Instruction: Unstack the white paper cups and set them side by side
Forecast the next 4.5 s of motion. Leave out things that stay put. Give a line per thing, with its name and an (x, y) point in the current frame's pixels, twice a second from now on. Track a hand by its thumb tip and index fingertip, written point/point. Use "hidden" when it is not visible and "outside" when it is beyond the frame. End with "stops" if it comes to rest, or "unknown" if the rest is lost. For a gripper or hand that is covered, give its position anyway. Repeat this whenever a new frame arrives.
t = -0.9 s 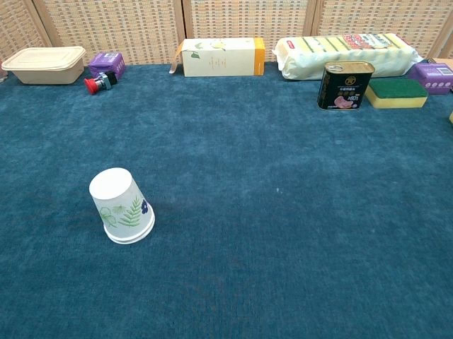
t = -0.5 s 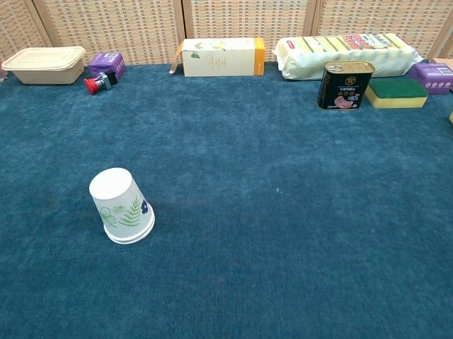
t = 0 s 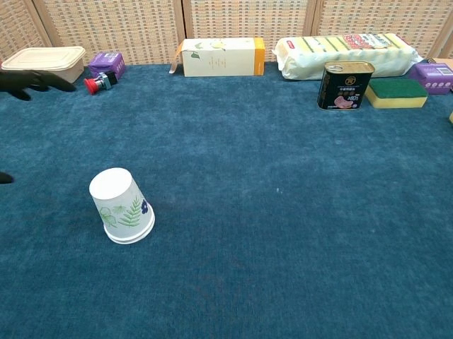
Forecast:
white paper cup with fern and blue flower print: (122, 203) (122, 203) (122, 203) (121, 204) (118, 192) (94, 143) (52, 135) (56, 179) (69, 196) (76, 200)
silver and black robot hand: (12, 179)/(74, 89) (82, 196)/(134, 135) (96, 203)/(141, 153) (97, 205)/(130, 169) (92, 191)/(122, 158) (59, 138)/(94, 103) (11, 129)/(50, 94) (23, 176)/(57, 142) (40, 191)/(80, 145) (50, 194)/(95, 139)

